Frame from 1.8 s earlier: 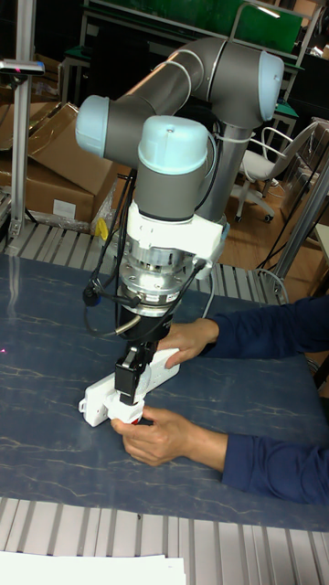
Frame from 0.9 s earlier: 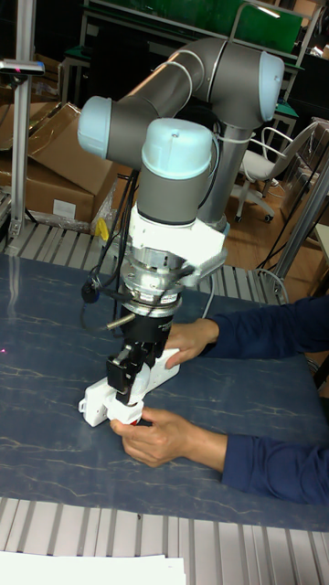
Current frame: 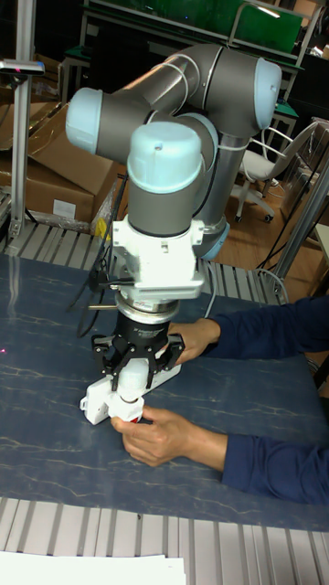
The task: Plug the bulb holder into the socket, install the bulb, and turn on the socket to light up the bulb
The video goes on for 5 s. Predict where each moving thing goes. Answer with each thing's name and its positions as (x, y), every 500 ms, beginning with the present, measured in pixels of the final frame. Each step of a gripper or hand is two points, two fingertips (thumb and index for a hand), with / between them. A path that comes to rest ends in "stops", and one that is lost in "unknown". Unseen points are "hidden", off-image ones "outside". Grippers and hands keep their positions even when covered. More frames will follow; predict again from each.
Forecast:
black two-finger gripper: (114, 390)/(149, 388) (115, 389)/(155, 389) (117, 389)/(162, 390) (117, 390)/(164, 389) (114, 394)/(159, 387) (114, 397)/(156, 385) (121, 401)/(156, 382) (128, 405)/(156, 380) (129, 406)/(152, 379) (131, 407)/(148, 379) (132, 408)/(145, 378)

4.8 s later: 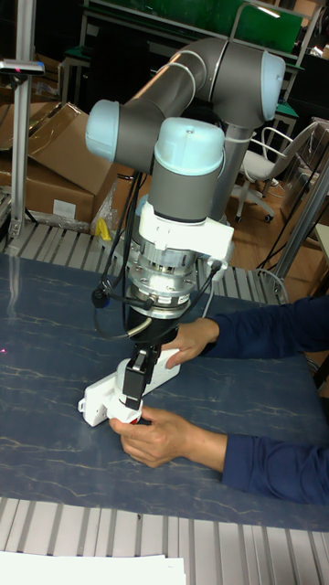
black two-finger gripper: (132, 408)/(145, 378) (131, 407)/(144, 377) (130, 405)/(143, 376) (128, 403)/(142, 376) (122, 396)/(144, 380) (116, 390)/(147, 384) (114, 385)/(148, 386) (114, 380)/(149, 387) (114, 382)/(151, 387) (113, 388)/(157, 389) (112, 388)/(158, 386)

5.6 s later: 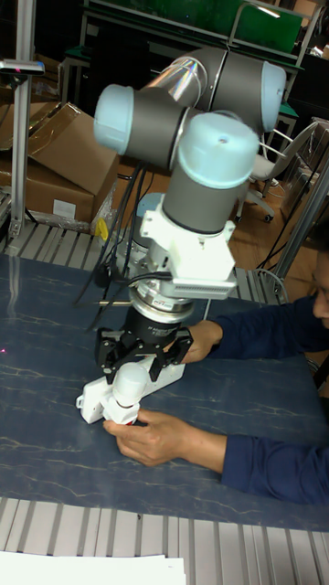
white light bulb: (130, 385) (129, 384) (128, 382) (117, 374) (98, 363) (79, 351) (75, 346) (73, 342) (71, 342) (67, 346) (65, 348)
white bulb holder with red switch: (121, 410) (120, 410) (120, 409) (109, 402) (92, 391) (74, 380) (70, 375) (70, 373) (68, 373) (63, 376) (61, 378)
white power strip: (132, 386) (132, 386) (132, 385) (125, 380) (113, 371) (101, 362) (98, 360) (97, 359) (95, 359) (92, 361) (90, 362)
black two-finger gripper: (109, 383)/(153, 380) (110, 368)/(150, 366) (110, 352)/(147, 351) (112, 344)/(141, 343) (114, 340)/(132, 341) (117, 337)/(124, 338) (127, 346)/(132, 347) (139, 358)/(144, 359) (137, 370)/(142, 371) (118, 387)/(123, 388) (107, 391)/(113, 391)
hand on the left: (138, 414)/(104, 424) (137, 413)/(102, 424) (137, 412)/(100, 424) (149, 401)/(111, 413) (168, 384)/(129, 393) (188, 367)/(148, 374) (203, 363)/(174, 370) (217, 363)/(203, 371) (222, 363)/(214, 371) stops
hand on the right: (172, 364)/(144, 358) (172, 364)/(144, 357) (172, 364)/(144, 357) (165, 359)/(138, 352) (154, 351)/(128, 345) (142, 343)/(118, 338) (139, 340)/(115, 335) (138, 339)/(115, 333) (137, 339)/(113, 333) (136, 341)/(111, 335) (135, 342)/(109, 336)

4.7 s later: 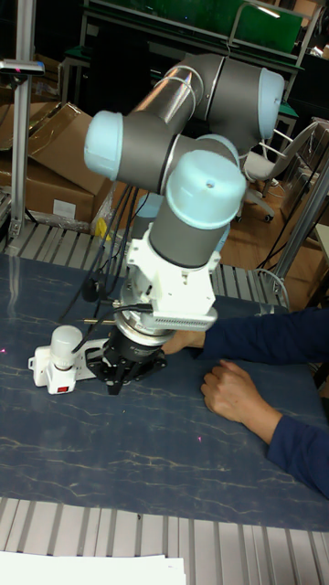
white light bulb: (65, 347) (65, 349) (65, 350) (60, 355) (54, 360) (49, 365) stops
white bulb holder with red switch: (61, 378) (61, 379) (61, 379) (56, 383) (49, 389) (44, 393) stops
white power strip: (90, 361) (90, 362) (90, 362) (85, 363) (79, 365) (74, 367) stops
black two-finger gripper: (111, 394)/(116, 394) (105, 388)/(110, 389) (99, 383)/(104, 383) (101, 378)/(106, 379) (104, 373)/(109, 373) (105, 368)/(110, 368) (103, 366)/(108, 367) (101, 364)/(106, 365) (98, 365)/(103, 366) (94, 377)/(98, 377) (89, 388)/(94, 389)
hand on the right: (135, 342)/(109, 336) (135, 343)/(109, 336) (135, 343)/(109, 337) (132, 344)/(106, 338) (129, 345)/(103, 340) (126, 346)/(100, 341) stops

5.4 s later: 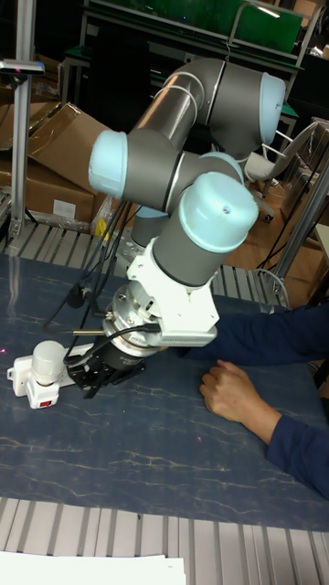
black two-finger gripper: (86, 397)/(90, 398) (94, 397)/(99, 398) (105, 397)/(110, 397) (119, 394)/(124, 394) (118, 389)/(123, 389) (118, 384)/(122, 384) (117, 380)/(121, 380) (117, 377)/(121, 378) (116, 374)/(120, 375) (118, 374)/(122, 374) (120, 373)/(125, 373)
hand on the left: (217, 361)/(211, 370) (192, 361)/(175, 371) (194, 358)/(175, 368) (234, 351)/(225, 359) stops

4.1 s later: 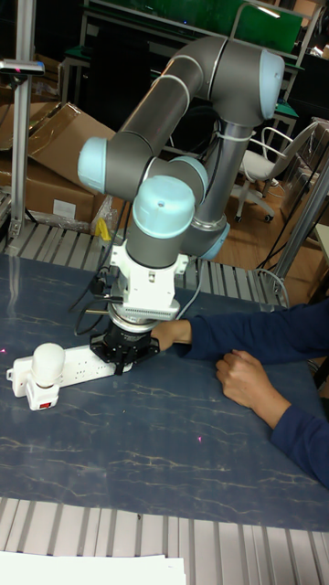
black two-finger gripper: (116, 374)/(120, 375) (119, 373)/(123, 374) (121, 373)/(125, 373) (123, 372)/(127, 372) (123, 376)/(127, 376) (123, 379)/(127, 380) (120, 379)/(124, 379) (117, 378)/(121, 378) (117, 377)/(121, 377) stops

